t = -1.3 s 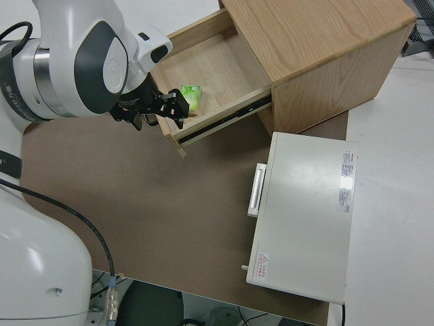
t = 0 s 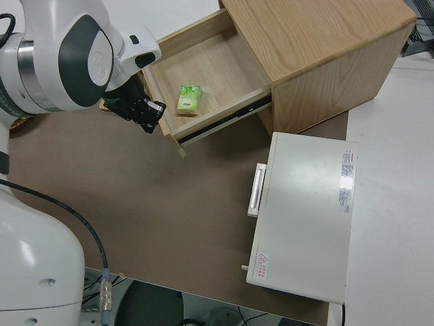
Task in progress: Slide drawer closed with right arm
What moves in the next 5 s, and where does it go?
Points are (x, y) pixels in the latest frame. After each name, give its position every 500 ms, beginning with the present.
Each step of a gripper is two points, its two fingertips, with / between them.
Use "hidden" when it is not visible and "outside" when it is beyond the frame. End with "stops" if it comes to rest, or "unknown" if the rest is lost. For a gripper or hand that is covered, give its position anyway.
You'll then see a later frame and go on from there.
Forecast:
wooden drawer with black handle: (205, 79) (205, 79) (205, 79) (205, 79) (205, 79) (205, 79) (207, 78) (210, 77) (224, 70) (246, 59) (267, 49)
small green carton: (189, 100) (189, 100) (189, 100) (189, 100) (189, 100) (189, 100) (191, 99) (193, 98) (207, 91) (230, 80) hidden
black robot gripper: (150, 132)/(138, 126) (134, 136)/(125, 131) (117, 139)/(112, 136) (103, 142)/(100, 141) (115, 140)/(112, 139) (127, 137)/(124, 136) (137, 134)/(134, 133) (147, 131)/(144, 129) (164, 122)/(160, 121) (186, 109)/(183, 108) (213, 103)/(210, 101)

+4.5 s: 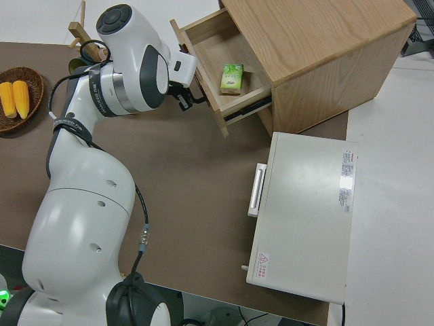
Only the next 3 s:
wooden drawer with black handle: (248, 58) (269, 48) (287, 39) (290, 38) (293, 36) stops
black robot gripper: (188, 108)/(184, 107) (215, 102)/(211, 101) (236, 97)/(232, 96) (220, 99)/(214, 96) (204, 100)/(197, 97) (191, 102)/(177, 98) (189, 105)/(151, 103)

